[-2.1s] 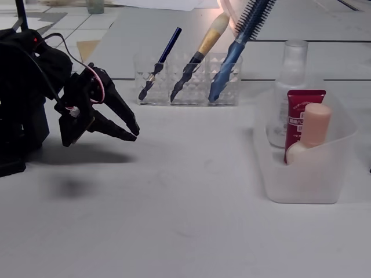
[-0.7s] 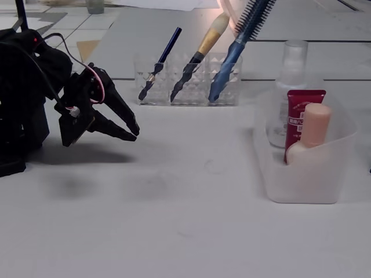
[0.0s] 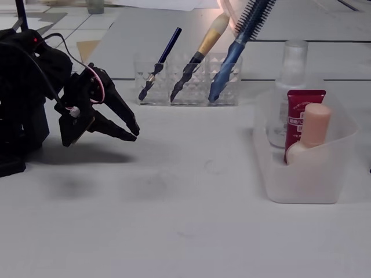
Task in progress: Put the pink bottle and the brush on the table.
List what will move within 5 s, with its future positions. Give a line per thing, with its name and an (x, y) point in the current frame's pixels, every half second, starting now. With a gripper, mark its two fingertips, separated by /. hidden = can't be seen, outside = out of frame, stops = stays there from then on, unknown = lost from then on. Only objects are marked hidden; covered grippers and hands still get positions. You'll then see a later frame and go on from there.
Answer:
black robot gripper: (136, 139)/(138, 134) (136, 139)/(138, 134) (136, 139)/(138, 134) (136, 139)/(138, 134) (138, 134)/(141, 128) (141, 124)/(144, 117) (144, 114)/(147, 106) (167, 103)/(169, 97) (195, 107)/(198, 98) (223, 116)/(227, 102) (252, 124)/(256, 105)

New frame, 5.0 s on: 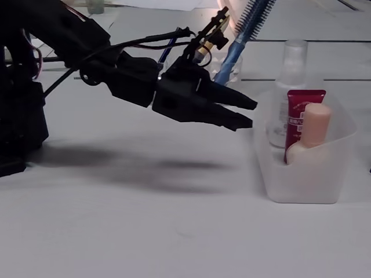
pink bottle: (308, 148) (308, 148) (308, 148) (308, 148) (308, 148) (308, 148) (308, 148) (307, 148) (306, 149) (297, 138) (275, 112)
black robot gripper: (252, 124)/(256, 105) (281, 128)/(281, 107) (306, 132)/(302, 109) (319, 132)/(312, 110) (332, 132)/(322, 111) (338, 134)/(329, 115) (340, 136)/(333, 122) (340, 136)/(335, 124) (339, 135)/(335, 123) (330, 121)/(327, 111) (307, 91)/(306, 81)

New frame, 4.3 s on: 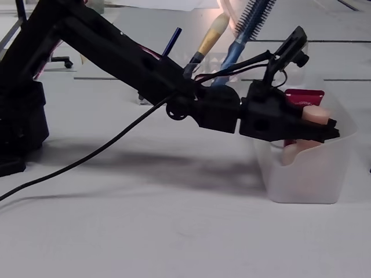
pink bottle: (305, 149) (284, 123) (263, 97) (214, 100) (152, 128) (100, 162) (48, 196) (42, 209) (35, 223) (29, 236) (28, 236)
black robot gripper: (339, 134)/(336, 123) (316, 103)/(315, 93) (294, 72)/(294, 63) (240, 76)/(246, 69) (170, 110)/(184, 102) (107, 151)/(129, 143) (43, 192)/(75, 184) (34, 205)/(67, 196) (26, 220)/(59, 211) (19, 237)/(56, 226) (17, 241)/(70, 222)

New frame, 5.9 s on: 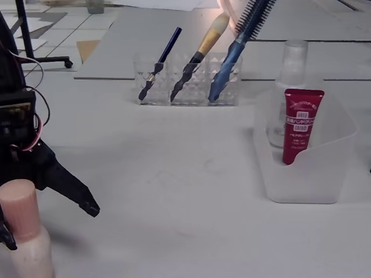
black robot gripper: (13, 248)/(96, 214) (10, 244)/(104, 202) (39, 211)/(123, 169) (88, 157)/(149, 123) (137, 103)/(175, 77) (175, 72)/(195, 54) (211, 47)/(213, 37) (225, 39)/(219, 32) (224, 42)/(217, 34) (223, 46)/(214, 37) (223, 48)/(215, 40)

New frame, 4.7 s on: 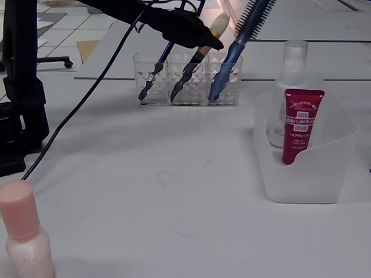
gold and navy makeup brush: (199, 56) (200, 56) (201, 56) (202, 49) (201, 31) (201, 13) (204, 4) (168, 28) (121, 62) (79, 99) (58, 152)
black robot gripper: (223, 47)/(213, 38) (224, 48)/(216, 41) (225, 50)/(219, 44) (225, 42)/(220, 38) (223, 21)/(218, 19) (221, 0)/(217, 0) outside outside outside (104, 126)/(113, 117) (80, 183)/(90, 174)

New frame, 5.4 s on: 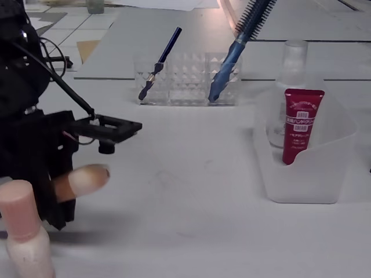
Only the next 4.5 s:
gold and navy makeup brush: (42, 194) (44, 206) (48, 217) (60, 227) (66, 232) (67, 236) stops
black robot gripper: (60, 229)/(72, 220) (65, 241)/(76, 231) (72, 250)/(82, 240) (85, 249)/(98, 233) (91, 246)/(112, 219) (92, 241)/(125, 201) (130, 207)/(178, 153) (157, 157)/(195, 109) (180, 102)/(203, 67) (195, 69)/(208, 42)

